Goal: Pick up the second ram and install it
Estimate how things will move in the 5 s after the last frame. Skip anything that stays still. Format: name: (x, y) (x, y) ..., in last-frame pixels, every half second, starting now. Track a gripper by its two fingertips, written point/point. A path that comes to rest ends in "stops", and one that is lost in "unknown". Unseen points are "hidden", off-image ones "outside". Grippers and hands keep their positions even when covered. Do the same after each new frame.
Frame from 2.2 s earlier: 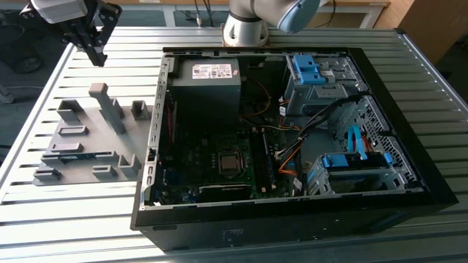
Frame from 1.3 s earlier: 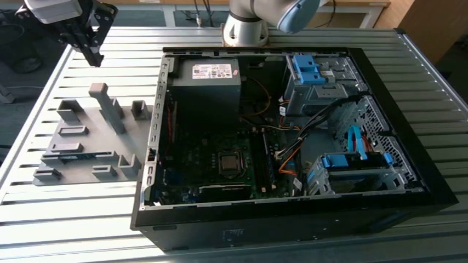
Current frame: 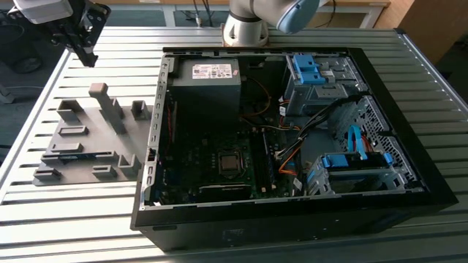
gripper: (93, 68)/(92, 68) (89, 68)/(88, 68) (84, 70)/(84, 70) (79, 76)/(79, 76) (72, 82)/(72, 82) (60, 84)/(59, 84) (47, 85)/(47, 85) (42, 85)/(42, 85) stops

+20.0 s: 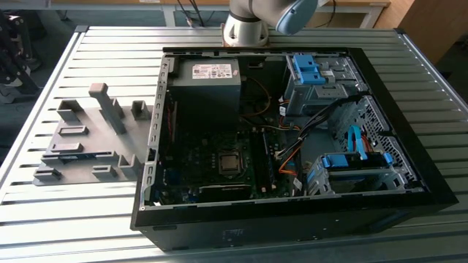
gripper: (33, 97)/(33, 97) (34, 98)/(33, 99) (35, 99)/(33, 103) (37, 101)/(34, 107) (40, 103)/(36, 110) (44, 104)/(38, 116) (45, 106)/(39, 118) stops

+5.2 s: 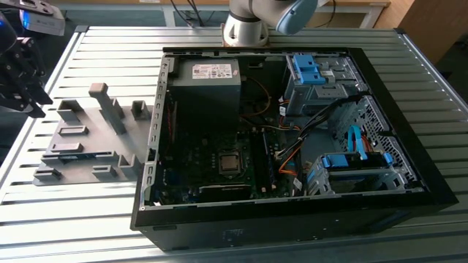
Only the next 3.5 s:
gripper: (48, 108)/(42, 121) (49, 110)/(43, 122) (51, 111)/(44, 124) (53, 114)/(46, 126) (54, 117)/(48, 129) (56, 119)/(49, 132) (57, 122)/(51, 135) (58, 125)/(52, 137)

